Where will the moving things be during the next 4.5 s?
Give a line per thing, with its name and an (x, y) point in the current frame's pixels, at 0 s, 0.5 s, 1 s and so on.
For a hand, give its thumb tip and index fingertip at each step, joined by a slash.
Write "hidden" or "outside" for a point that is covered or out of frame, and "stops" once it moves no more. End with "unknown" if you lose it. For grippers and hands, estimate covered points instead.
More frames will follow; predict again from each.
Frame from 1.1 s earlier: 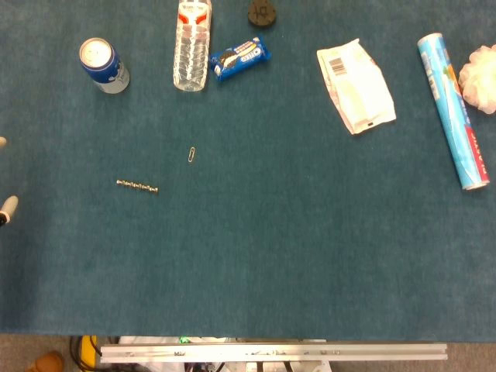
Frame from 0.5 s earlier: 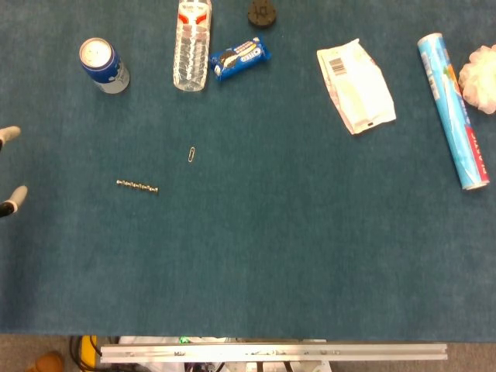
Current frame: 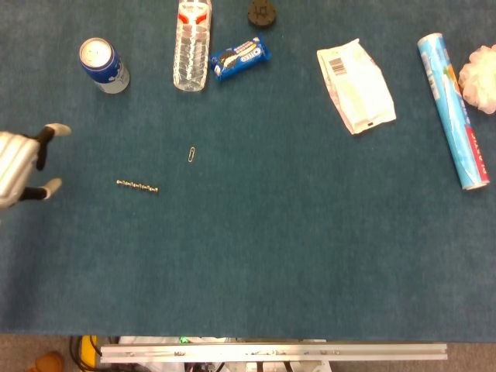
metal beaded rod: (137, 186) (137, 186) (137, 186) (137, 186) (137, 186) (137, 186) (137, 187) (135, 185) (135, 176) (139, 158)
five-fingered robot hand: (59, 181)/(68, 131) (89, 185)/(97, 154) (110, 184)/(114, 166) (117, 188)/(119, 174) (122, 189)/(124, 177) (124, 188)/(125, 179) (125, 190)/(125, 180) (123, 188)/(124, 181) (122, 179)/(123, 172) (127, 161)/(127, 153)

